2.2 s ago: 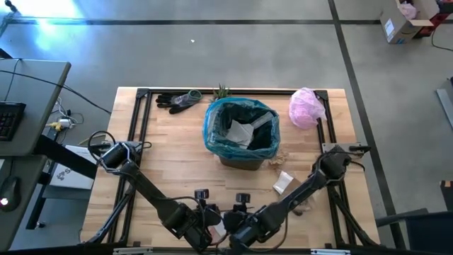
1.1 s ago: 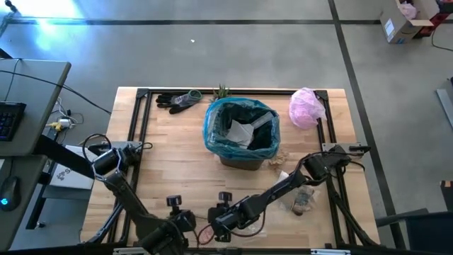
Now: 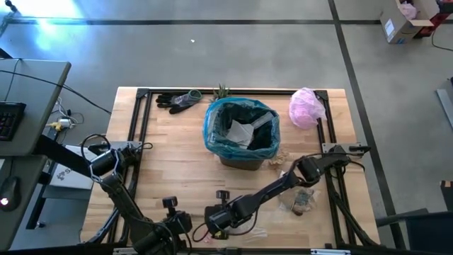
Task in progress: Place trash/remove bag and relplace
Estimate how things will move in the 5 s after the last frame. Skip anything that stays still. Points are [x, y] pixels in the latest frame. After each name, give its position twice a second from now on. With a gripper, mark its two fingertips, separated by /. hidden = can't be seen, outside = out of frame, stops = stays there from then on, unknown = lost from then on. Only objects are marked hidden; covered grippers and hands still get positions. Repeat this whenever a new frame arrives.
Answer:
robot's left gripper: [189, 214]/[189, 214] [184, 214]/[184, 214] [188, 221]/[188, 221] [191, 227]/[191, 227] [192, 223]/[192, 223] [195, 219]/[195, 219] [195, 215]/[195, 215] [189, 207]/[189, 207] [188, 204]/[188, 204] [189, 205]/[189, 205] [191, 206]/[191, 206]
robot's right gripper: [214, 215]/[214, 215] [210, 213]/[210, 213] [210, 220]/[210, 210] [210, 221]/[210, 211] [212, 221]/[213, 213] [213, 217]/[213, 217] [211, 214]/[211, 214] [206, 201]/[206, 201] [200, 178]/[200, 178] [219, 113]/[219, 113] [222, 94]/[222, 94]

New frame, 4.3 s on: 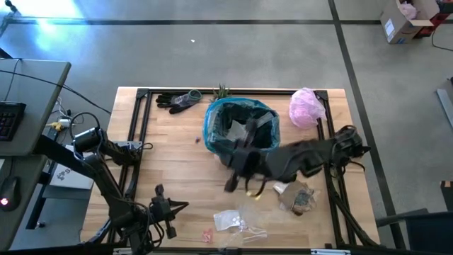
robot's left gripper: [189, 204]/[189, 204] [191, 205]/[191, 205] [191, 206]/[191, 206] [192, 205]/[192, 205] [194, 205]/[194, 205] [195, 203]/[195, 203] [199, 203]/[199, 204] [202, 234]/[202, 234] [209, 235]/[207, 243] [210, 232]/[206, 243] [212, 232]/[212, 234]
robot's right gripper: [210, 141]/[210, 141] [221, 92]/[221, 92] [232, 102]/[232, 102] [243, 115]/[243, 115] [247, 121]/[249, 119] [246, 124]/[253, 117] [247, 150]/[252, 141] [261, 200]/[265, 191] [263, 203]/[267, 195] stops

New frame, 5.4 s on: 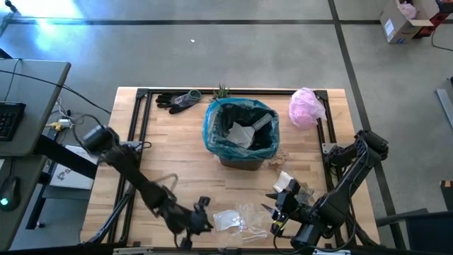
crumpled pink wrapper: hidden hidden [238, 118] [240, 137] [241, 145] stops
white plastic packet: [227, 220] [227, 220] [227, 220] [227, 220] [227, 220] [227, 220] [226, 220] [225, 220] [223, 218] [218, 215] [216, 213]
clear plastic wrapper: [255, 217] [255, 217] [255, 217] [255, 217] [255, 217] [253, 217] hidden hidden hidden hidden [234, 198]
robot's left gripper: [216, 230]/[216, 230] [224, 131]/[224, 131] [240, 115]/[241, 121] [238, 122]/[238, 132] [229, 160]/[228, 170] [223, 186]/[221, 197] [223, 207]/[221, 217] [223, 209]/[221, 219] [223, 209]/[222, 218] [225, 209]/[223, 219] [222, 212]/[220, 222]
robot's right gripper: [262, 204]/[265, 196] [260, 204]/[264, 197] [260, 207]/[263, 199] [255, 217]/[258, 209] [253, 222]/[255, 214] [245, 232]/[246, 224] [238, 227]/[239, 220] [241, 221]/[241, 219] [240, 220]/[240, 220] [239, 201]/[239, 201] [241, 194]/[241, 194]

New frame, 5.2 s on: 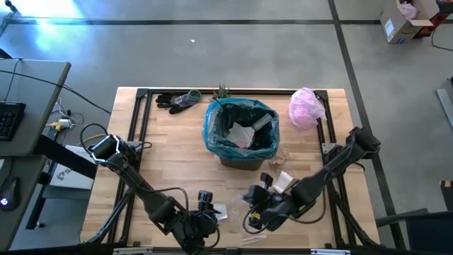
clear plastic wrapper: [238, 208] [234, 206] [238, 200] [238, 200] [238, 200] [237, 194] [235, 177] [234, 160] [244, 125] [246, 109] [246, 116]
robot's left gripper: [221, 213]/[220, 222] [221, 213]/[220, 222] [221, 213]/[220, 222] [221, 213]/[220, 223] [221, 213]/[219, 223] [221, 213]/[219, 223] [221, 213]/[219, 222] [221, 212]/[220, 221] [223, 211]/[222, 220] [225, 203]/[226, 212] [227, 203]/[227, 212]
robot's right gripper: [242, 198]/[242, 198] [241, 200]/[242, 197] [242, 201]/[242, 200] [243, 208]/[247, 200] [242, 202]/[246, 194] [239, 203]/[242, 200] [236, 202]/[236, 202] [237, 174]/[237, 174] [261, 112]/[261, 112] [264, 108]/[264, 108] [263, 118]/[263, 118]

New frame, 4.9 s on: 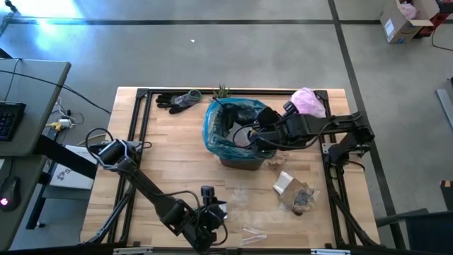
clear plastic wrapper: [246, 115] [245, 118] [244, 125] [244, 133] stops
robot's left gripper: [226, 203]/[227, 212] [228, 202]/[228, 211] [228, 204]/[228, 213] [226, 209]/[225, 218] [224, 212]/[222, 220] [219, 215]/[218, 223] [207, 216]/[207, 225] [200, 215]/[201, 223] [205, 211]/[205, 219] [207, 210]/[206, 217] [210, 210]/[209, 217]
robot's right gripper: [264, 116]/[264, 116] [255, 125]/[256, 124] [250, 131]/[260, 120] [253, 155]/[262, 140] [266, 211]/[272, 193] [260, 223]/[266, 206] [258, 223]/[264, 207] [242, 233]/[246, 217] [228, 224]/[233, 212] [231, 213]/[236, 205] [230, 205]/[230, 205]

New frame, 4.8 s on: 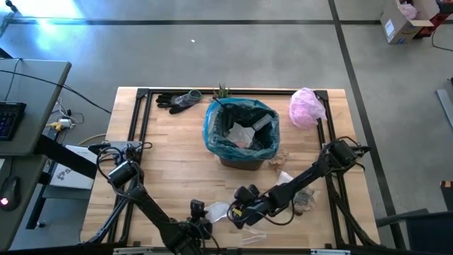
white plastic packet: [217, 212] [217, 212] [217, 211] [216, 211] [219, 208] [226, 171] [243, 109] [241, 128] [239, 135] stops
robot's left gripper: [209, 210]/[208, 218] [211, 210]/[211, 217] [217, 208]/[216, 214] [215, 211]/[215, 211] [217, 205]/[217, 205] [225, 169]/[225, 169] [244, 109]/[244, 109] [240, 122]/[241, 127] [234, 160]/[232, 173] [219, 198]/[217, 211] [218, 199]/[218, 210]
robot's right gripper: [230, 208]/[232, 204] [228, 206]/[229, 206] [229, 207]/[229, 207] [228, 208]/[228, 208] [233, 212]/[233, 212] [241, 224]/[241, 223] [242, 222]/[242, 222] [243, 222]/[243, 222] [246, 229]/[247, 225] [248, 214]/[253, 203] [243, 205]/[247, 196]

